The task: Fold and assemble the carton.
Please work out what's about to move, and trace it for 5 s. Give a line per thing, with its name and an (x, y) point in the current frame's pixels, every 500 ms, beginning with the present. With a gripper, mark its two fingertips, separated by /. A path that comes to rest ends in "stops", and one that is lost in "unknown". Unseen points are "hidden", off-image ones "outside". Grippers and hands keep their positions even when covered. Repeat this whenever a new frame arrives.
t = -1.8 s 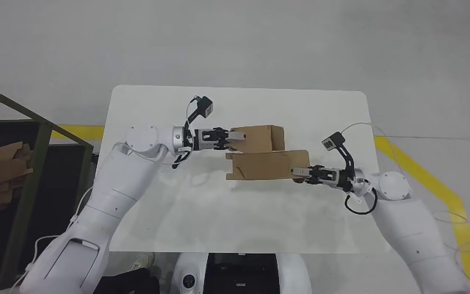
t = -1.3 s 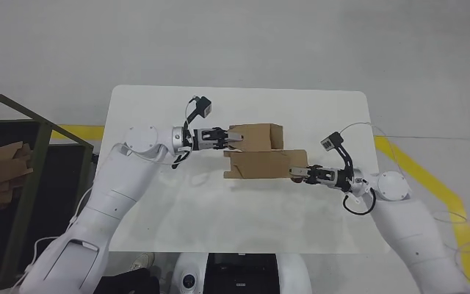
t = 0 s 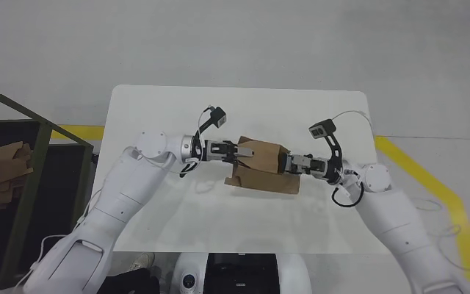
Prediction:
robot's left gripper: (254, 153)/(254, 153) (255, 155)/(255, 155) (255, 157)/(255, 157) (245, 155)/(243, 145) (247, 151)/(237, 139) (260, 158)/(257, 150) (251, 148)/(244, 142) (240, 149)/(235, 137) (243, 146)/(239, 134) (243, 142)/(238, 131) (242, 147)/(237, 138)
robot's right gripper: (295, 159)/(273, 161) (273, 159)/(267, 161) (266, 162)/(266, 162) (267, 162)/(267, 162) (264, 162)/(264, 162) (256, 165)/(256, 165) (262, 159)/(261, 159) (261, 165)/(261, 165) (254, 173)/(254, 173) (252, 171)/(252, 171) (261, 157)/(261, 157)

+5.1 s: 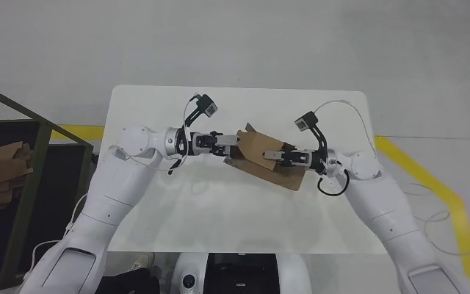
brown cardboard carton: (267, 159) (275, 148) (274, 141) (272, 137) (269, 138) (278, 149) (271, 161) (269, 164) (265, 163) (263, 162) (261, 161)
robot's left gripper: (242, 148)/(237, 140) (247, 155)/(242, 146) (253, 158)/(249, 148) (254, 156)/(252, 146) (254, 156)/(250, 146) (233, 145)/(227, 133) (225, 155)/(215, 142) (225, 155)/(214, 142) (216, 146)/(210, 149) (217, 144)/(208, 148) (207, 128)/(207, 144)
robot's right gripper: (263, 154)/(263, 154) (269, 142)/(269, 142) (271, 135)/(271, 135) (265, 141)/(265, 141) (261, 144)/(260, 145) (271, 148)/(271, 148) (264, 166)/(264, 166) (264, 166)/(264, 166) (258, 168)/(258, 168) (253, 164)/(253, 164) (253, 164)/(253, 164)

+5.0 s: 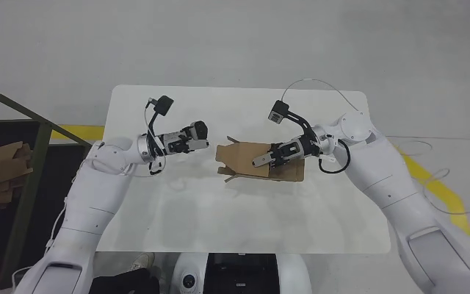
robot's left gripper: (207, 128)/(207, 144) (205, 129)/(208, 164) (200, 124)/(210, 166) (199, 125)/(209, 167) (191, 123)/(204, 167) (198, 144)/(204, 193) (214, 159)/(213, 211) (226, 165)/(221, 215) (233, 164)/(226, 216) (237, 165)/(228, 218) (229, 160)/(223, 212)

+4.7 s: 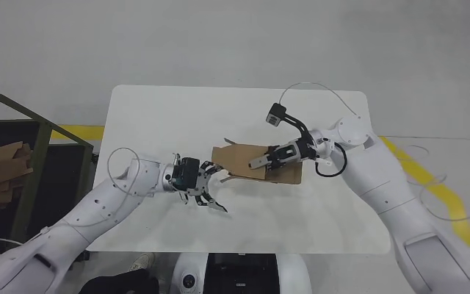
robot's left gripper: (233, 161)/(226, 213) (229, 160)/(223, 214) (232, 151)/(228, 205) (225, 151)/(224, 203) (219, 149)/(221, 200) (228, 151)/(226, 205) (233, 153)/(231, 201) (235, 157)/(234, 191) (231, 157)/(231, 183) stops

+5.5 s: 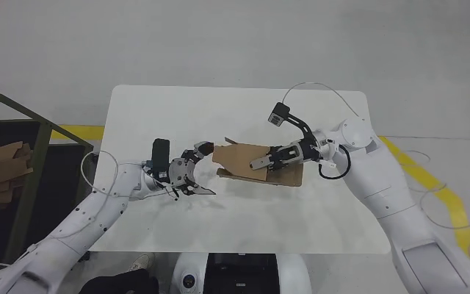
robot's left gripper: (212, 143)/(214, 196) (224, 148)/(221, 203) (230, 147)/(227, 202) (235, 151)/(232, 196) (234, 154)/(231, 191) (233, 157)/(231, 184) (232, 157)/(230, 180) (231, 155)/(229, 177) (231, 155)/(229, 174) (236, 159)/(234, 183) (234, 156)/(233, 183)

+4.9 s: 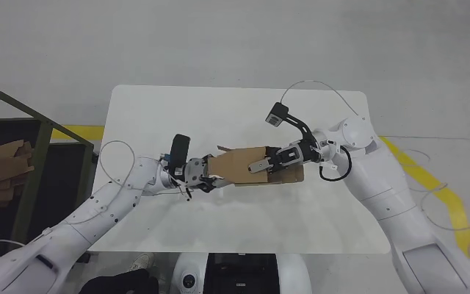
robot's left gripper: (236, 159)/(234, 185) (218, 143)/(218, 187) (200, 127)/(208, 171) (204, 112)/(218, 147) (211, 113)/(222, 151) (217, 120)/(226, 160) (224, 120)/(232, 160) (229, 122)/(237, 164) (231, 118)/(239, 160) (218, 118)/(226, 160) (220, 127)/(227, 171)

